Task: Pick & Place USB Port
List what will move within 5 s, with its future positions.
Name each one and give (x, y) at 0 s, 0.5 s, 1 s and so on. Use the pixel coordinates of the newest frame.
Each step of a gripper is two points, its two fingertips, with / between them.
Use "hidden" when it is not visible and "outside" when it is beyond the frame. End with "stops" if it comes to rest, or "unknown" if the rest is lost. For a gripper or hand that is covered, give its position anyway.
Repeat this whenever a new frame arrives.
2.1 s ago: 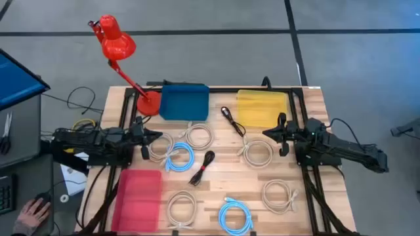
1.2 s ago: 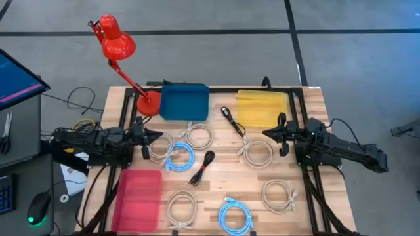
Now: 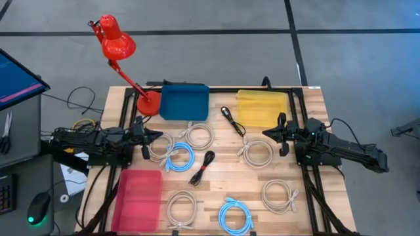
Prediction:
robot's left gripper: (163, 133)/(163, 134) (163, 133)/(163, 133) (163, 131)/(163, 131) (162, 129)/(162, 129) (159, 124)/(159, 124) (170, 124)/(170, 124) (165, 115)/(165, 115) stops
robot's right gripper: (262, 133)/(262, 133) (262, 133)/(262, 133) (262, 133)/(262, 133) (262, 133)/(262, 133) (267, 124)/(267, 124) (272, 119)/(272, 119) (263, 116)/(263, 116) (256, 119)/(256, 119) (243, 125)/(243, 125) (238, 133)/(242, 131) (236, 138)/(241, 134)

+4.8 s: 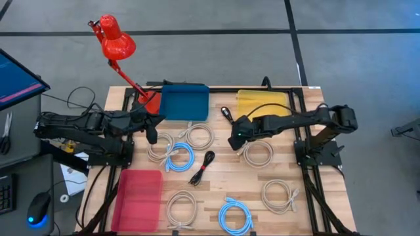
black USB cable: (233, 122) (233, 122) (234, 120) (247, 101) (259, 103) (265, 106) stops
robot's right gripper: (237, 138)/(243, 134) (236, 136)/(239, 134) (236, 136)/(236, 136) (249, 116)/(249, 116) (266, 113)/(266, 113) (270, 117)/(270, 117) (270, 116)/(271, 115) (267, 111)/(268, 110) (261, 129)/(261, 128) (266, 152)/(266, 151) (267, 163)/(266, 159)

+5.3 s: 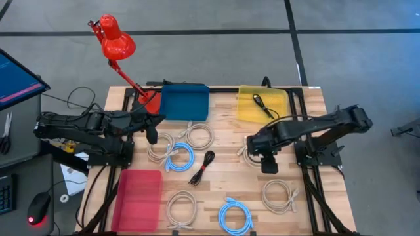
coiled beige cable: (257, 153) (257, 153) (257, 153) (253, 147) (239, 123) (224, 112) (215, 110) (213, 110) (213, 110) (213, 110) (199, 103)
robot's left gripper: (166, 116)/(166, 116) (166, 116)/(166, 116) (166, 116)/(166, 117) (166, 116)/(166, 117) (171, 114)/(172, 115) (190, 118)/(191, 119) (204, 118)/(205, 118) (207, 115)/(208, 115) (208, 115)/(208, 115) (207, 114)/(207, 114) (200, 109)/(200, 109)
robot's right gripper: (263, 162)/(262, 152) (262, 165)/(261, 158) (263, 168)/(263, 163) (255, 164)/(255, 163) (236, 137)/(236, 136) (217, 127)/(218, 125) (207, 129)/(207, 128) (206, 127)/(206, 126) (206, 126)/(206, 124) (218, 134)/(219, 123) (245, 122)/(248, 113)

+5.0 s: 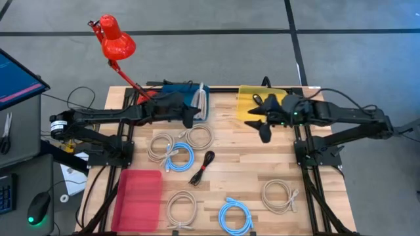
coiled beige cable: (199, 103) (180, 93) (181, 98) (183, 104) stops
robot's left gripper: (200, 109)/(200, 109) (183, 100)/(183, 100) (183, 106)/(184, 106) (183, 105)/(186, 107) (188, 104)/(189, 105) (176, 114)/(176, 114) (177, 125)/(177, 126) (176, 128)/(176, 129) (175, 134)/(175, 134) (174, 140)/(174, 140) (173, 141)/(173, 141)
robot's right gripper: (245, 122)/(248, 113) (248, 117)/(251, 109) (246, 117)/(250, 110) (247, 117)/(249, 111) (246, 117)/(249, 111) (246, 124)/(247, 119) (244, 131)/(244, 128) (250, 148)/(250, 145) (247, 177)/(248, 174) (246, 201)/(246, 199) (247, 223)/(249, 219)

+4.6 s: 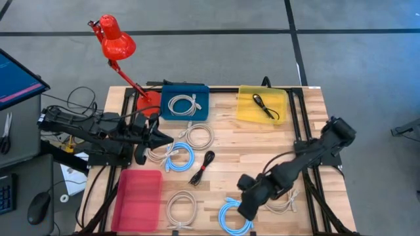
coiled blue cable: (235, 217) (235, 217) (235, 217) (235, 216) (235, 216) (237, 218) (238, 207) (226, 176) (213, 158) (209, 154) (205, 140)
robot's left gripper: (174, 140)/(174, 141) (173, 142)/(173, 142) (174, 142)/(173, 142) (174, 143)/(174, 143) (174, 143)/(174, 143) (174, 143)/(174, 143) (174, 143)/(174, 143) (179, 132)/(178, 133) (195, 147)/(195, 149) (199, 144)/(200, 145) (199, 141)/(201, 142)
robot's right gripper: (247, 205)/(248, 203) (246, 223)/(249, 220) (244, 220)/(248, 214) (244, 215)/(248, 209) (243, 215)/(248, 208) (245, 211)/(247, 208) (249, 203)/(250, 202) (233, 162)/(234, 161) (218, 143)/(219, 142) (215, 141)/(216, 139) (212, 130)/(213, 129)

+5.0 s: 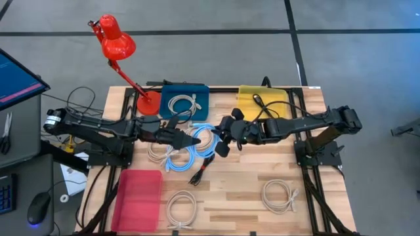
coiled blue cable: (205, 140) (204, 140) (199, 143) (174, 161) (150, 187) (139, 194) (139, 195) (141, 196) stops
robot's left gripper: (199, 141)/(201, 142) (200, 141)/(200, 141) (195, 143)/(196, 143) (170, 158)/(170, 158) (147, 192)/(147, 193) (137, 195)/(137, 196) (138, 196)/(139, 197) (124, 198)/(128, 205) (140, 205)/(142, 209) (177, 177)/(177, 177) (182, 155)/(182, 155)
robot's right gripper: (212, 130)/(213, 129) (212, 129)/(213, 128) (224, 144)/(226, 133) (248, 122)/(253, 113) (250, 117)/(255, 110) (248, 120)/(253, 113) (248, 120)/(253, 113) (251, 121)/(255, 114) (254, 125)/(258, 118) (258, 132)/(260, 127) (262, 131)/(264, 127)

